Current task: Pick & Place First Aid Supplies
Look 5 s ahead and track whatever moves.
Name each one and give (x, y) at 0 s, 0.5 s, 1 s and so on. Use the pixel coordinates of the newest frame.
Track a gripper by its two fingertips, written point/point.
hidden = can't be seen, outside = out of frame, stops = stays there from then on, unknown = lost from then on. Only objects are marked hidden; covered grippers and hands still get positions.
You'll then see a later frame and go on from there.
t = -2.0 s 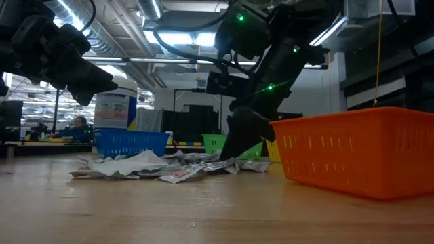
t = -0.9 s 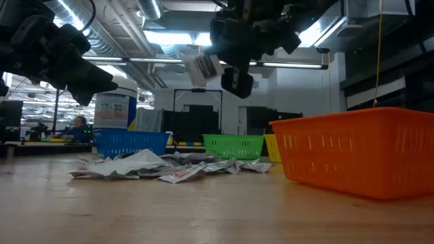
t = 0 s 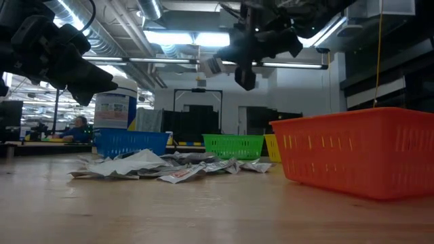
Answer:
white packet with dark stripe: (212, 67) (233, 80) (254, 92) (271, 102) hidden hidden hidden hidden hidden hidden hidden
robot's right gripper: (217, 63)/(217, 64) (229, 87)/(229, 87) (249, 98)/(249, 98) (281, 104)/(281, 104) (297, 111)/(297, 111) (304, 113)/(304, 113) (308, 115)/(303, 118) (275, 96)/(265, 99) (226, 107)/(215, 105) (208, 151)/(199, 142) (206, 158)/(199, 149)

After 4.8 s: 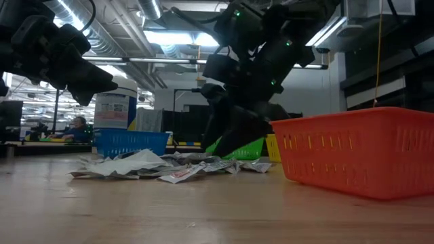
white packet with red label: (192, 158) (191, 158) (189, 157) (192, 150) (204, 127) (241, 95) (303, 70) (362, 55) (398, 77) hidden hidden
robot's right gripper: (209, 160)/(199, 149) (202, 154)/(197, 148) (202, 162)/(197, 155) (200, 161)/(200, 160) (220, 132)/(220, 132) (240, 99)/(240, 99) (291, 56)/(291, 56) (400, 49)/(400, 49) (425, 81)/(421, 88) (357, 73)/(347, 101) (255, 67)/(244, 80)

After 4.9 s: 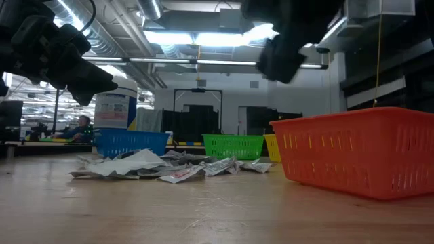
small flat white packet: hidden hidden hidden hidden hidden (212, 161) (212, 160) (212, 160) (210, 147) (221, 108) (254, 92)
robot's right gripper: (270, 66)/(260, 84) (216, 86)/(203, 87) (211, 119)/(203, 118) (209, 125)/(206, 124) (209, 139)/(208, 136) (212, 161)/(211, 158) (212, 169)/(211, 167) (215, 170)/(215, 170) (219, 150)/(219, 150) (229, 110)/(229, 110) (266, 93)/(267, 93)

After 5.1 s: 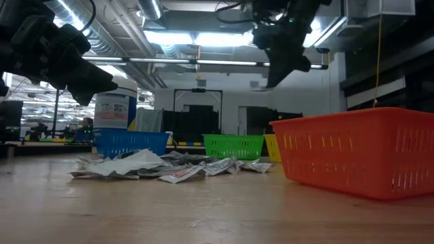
small flat white packet: (261, 89) (290, 112) hidden hidden hidden hidden hidden hidden hidden hidden hidden
white packet with red label: (256, 166) (256, 166) (256, 166) (256, 166) (256, 166) (256, 166) (256, 166) (255, 166) (253, 165) (249, 163) (245, 163)
robot's right gripper: (273, 95)/(273, 95) (305, 117)/(305, 117) (310, 131)/(311, 132) (301, 127)/(308, 131) (278, 98)/(280, 106) (262, 113)/(249, 107) (260, 148)/(239, 135) (252, 166)/(232, 150) (247, 172)/(230, 156) (247, 168)/(237, 159) (243, 168)/(235, 159)

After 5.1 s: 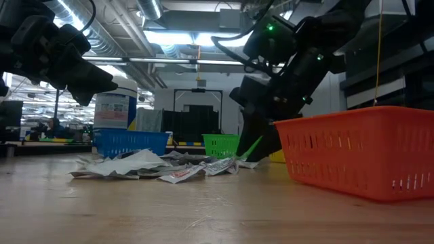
white packet with red label: (245, 163) (242, 163) (242, 163) (238, 148) (228, 128) (229, 79) (233, 31) (281, 6) (314, 16) (374, 74) hidden
robot's right gripper: (242, 170)/(235, 161) (242, 179)/(238, 174) (242, 171)/(241, 171) (239, 142)/(238, 142) (228, 122)/(228, 123) (217, 46)/(217, 47) (239, 17)/(239, 18) outside outside (402, 63)/(402, 63) (379, 93)/(377, 100)

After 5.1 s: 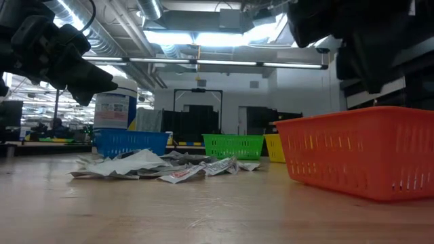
small cream packet: (249, 166) (249, 166) (249, 166) (249, 166) (249, 166) (249, 166) (249, 166) (247, 165) (241, 142) (234, 105) (238, 78)
orange plastic basket: (362, 153) (362, 153) (362, 153) (363, 153) (369, 154) (370, 154) stops
robot's right gripper: (364, 91)/(362, 102) (268, 88)/(266, 99) (267, 130)/(256, 127) (264, 154)/(250, 147) (270, 174)/(249, 160) (262, 182)/(241, 167) (258, 182)/(250, 175) (253, 178)/(253, 178) (233, 144)/(233, 144) (218, 76)/(218, 76) (244, 77)/(244, 77)

